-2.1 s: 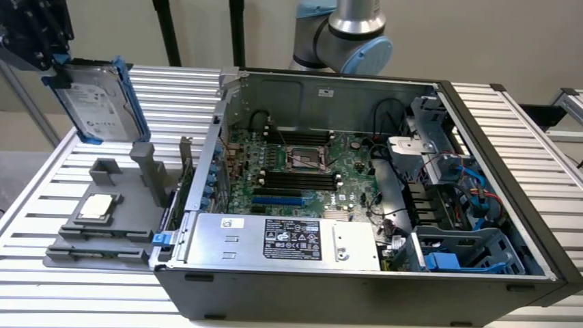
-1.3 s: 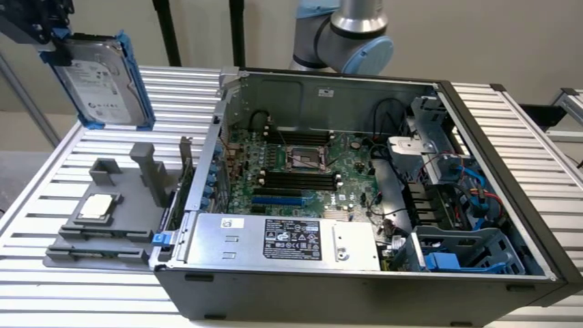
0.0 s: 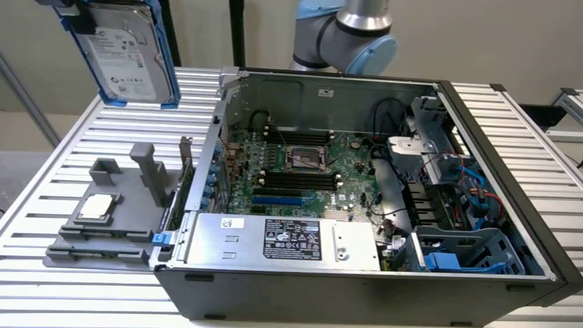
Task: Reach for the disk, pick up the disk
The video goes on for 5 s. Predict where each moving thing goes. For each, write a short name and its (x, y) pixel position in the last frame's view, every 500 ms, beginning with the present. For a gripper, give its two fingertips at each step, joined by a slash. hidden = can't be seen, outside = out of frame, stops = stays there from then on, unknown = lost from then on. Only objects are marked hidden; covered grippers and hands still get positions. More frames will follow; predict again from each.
hard disk in blue caddy: (128, 56) (139, 45) (154, 38) (170, 32) (180, 35) (187, 41) (196, 46) (207, 51) (221, 56) (241, 58) (262, 60)
gripper: (97, 22)/(90, 32) (109, 9)/(102, 19) outside/(116, 6) outside outside/(141, 4) outside/(150, 9) (165, 3)/(159, 14) (177, 8)/(172, 19) (194, 11)/(190, 23) (214, 14)/(211, 26) (236, 17)/(234, 30)

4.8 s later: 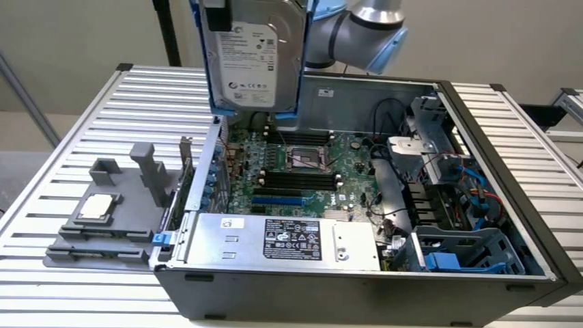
hard disk in blue caddy: (253, 59) (275, 62) (297, 64) (319, 66) (342, 70) (366, 74) (390, 79) (414, 85) (439, 91) (462, 98) (483, 107)
gripper: (227, 16)/(224, 28) (249, 19)/(247, 32) (271, 22)/(271, 35) (294, 25)/(295, 39) (317, 29)/(319, 43) (341, 33)/(345, 47) (366, 37)/(371, 52) (393, 42)/(398, 57) (416, 48)/(423, 64) (440, 55)/(448, 72) (463, 63)/(473, 80)

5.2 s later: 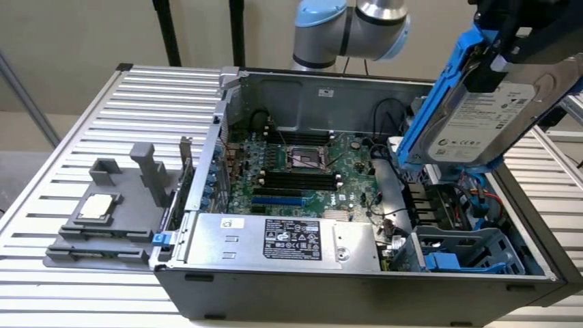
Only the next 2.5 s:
hard disk in blue caddy: (492, 110) (508, 119) (520, 128) (536, 138) (547, 145) (556, 150)
gripper: (472, 66)/(483, 84) (492, 75)/(504, 94) (508, 83)/(521, 104) (528, 94)/(543, 116) (547, 103)/(564, 126) (553, 105)/(571, 129)

